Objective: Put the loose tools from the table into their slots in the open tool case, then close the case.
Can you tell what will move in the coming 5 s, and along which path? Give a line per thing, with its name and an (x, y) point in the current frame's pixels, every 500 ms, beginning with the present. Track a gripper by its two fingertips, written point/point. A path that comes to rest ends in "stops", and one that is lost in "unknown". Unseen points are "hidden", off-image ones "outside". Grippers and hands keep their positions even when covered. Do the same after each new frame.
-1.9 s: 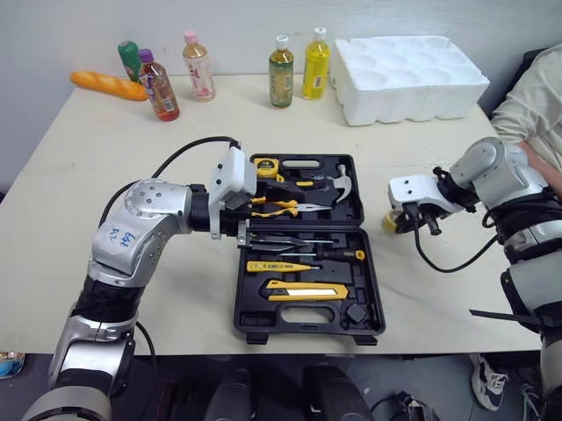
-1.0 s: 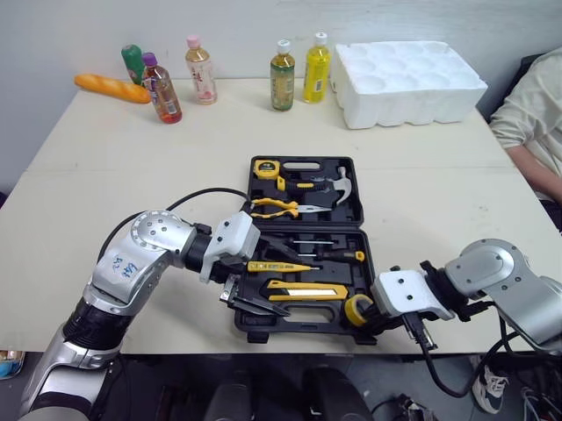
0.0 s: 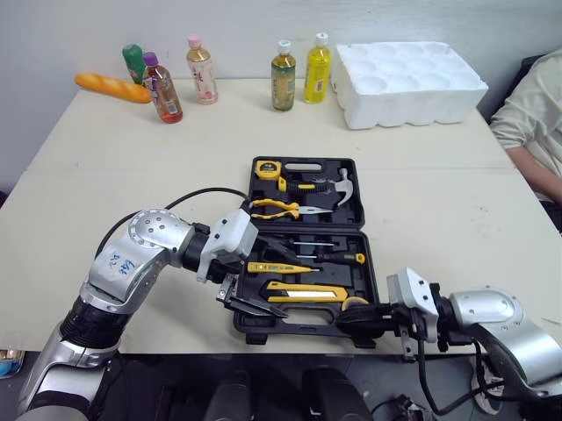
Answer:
yellow tape roll: (356, 313) (356, 313) (357, 314) (359, 316) (359, 315) (360, 314) (361, 312) (361, 311) (362, 311) (366, 311) (370, 308)
left gripper: (299, 261)/(288, 316) (299, 262)/(285, 316) (266, 248)/(259, 287) (227, 227)/(231, 242) (248, 228)/(247, 233) (240, 217)/(238, 221) (232, 205)/(230, 209) (247, 203)/(244, 208) (263, 204)/(260, 211) (263, 208)/(259, 216) (262, 209)/(259, 218)
right gripper: (336, 317)/(335, 323) (340, 318)/(339, 324) (363, 283)/(362, 289) (384, 231)/(384, 236) (365, 225)/(363, 230) (382, 210)/(371, 224) (400, 195)/(379, 217) (379, 197)/(364, 212) (354, 202)/(346, 209) stops

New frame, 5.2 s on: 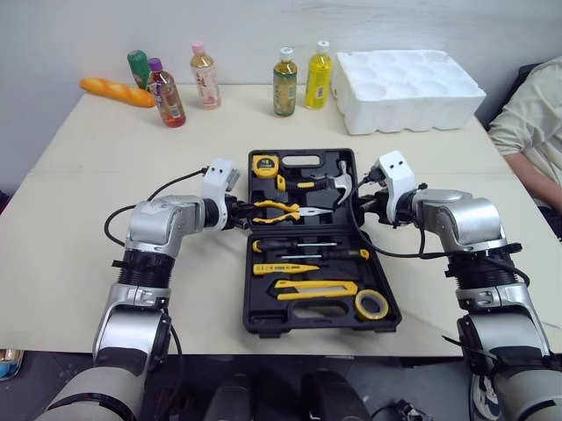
yellow tape roll: (371, 304) (351, 278) (346, 279) hidden hidden hidden hidden hidden hidden hidden hidden
black plastic tool case: (314, 240) (309, 197) (303, 233) (302, 250) (302, 250) (302, 249) (304, 246) (316, 248) (326, 250) stops
left gripper: (262, 207)/(258, 217) (251, 172)/(250, 180) (192, 226)/(205, 248) (145, 246)/(163, 272) (173, 219)/(183, 232) (234, 191)/(236, 196) (247, 197)/(247, 201) (249, 220)/(250, 225) (317, 218)/(318, 221) (372, 220)/(371, 224) (384, 232)/(381, 237)
right gripper: (358, 200)/(351, 206) (359, 175)/(352, 180) (388, 220)/(377, 246) (436, 257)/(425, 290) (433, 304)/(430, 319) (377, 309)/(377, 316) (355, 292)/(359, 298) (373, 267)/(376, 272) (394, 257)/(396, 261) (401, 260)/(402, 264) (398, 259)/(398, 263)

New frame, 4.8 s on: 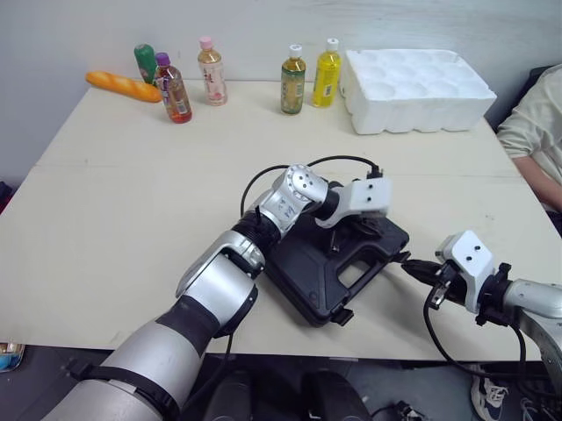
black plastic tool case: (329, 251) (323, 251) (316, 250) (314, 249) (314, 248) (316, 249) stops
left gripper: (384, 231)/(381, 235) (385, 235)/(382, 239) (381, 235)/(378, 239) (379, 234)/(376, 238) (378, 234)/(375, 238) (379, 235)/(377, 240) (381, 237)/(378, 241) (368, 246)/(365, 250) (346, 260)/(343, 264) (325, 273)/(321, 278) (320, 281)/(316, 285)
right gripper: (401, 262)/(401, 267) (393, 254)/(393, 258) (384, 252)/(384, 256) (383, 251)/(383, 255) (382, 250)/(383, 253) (387, 249)/(388, 253) (392, 248)/(392, 252) (391, 261)/(391, 266) (384, 284)/(384, 289) (378, 307)/(378, 312) (365, 313)/(365, 318)

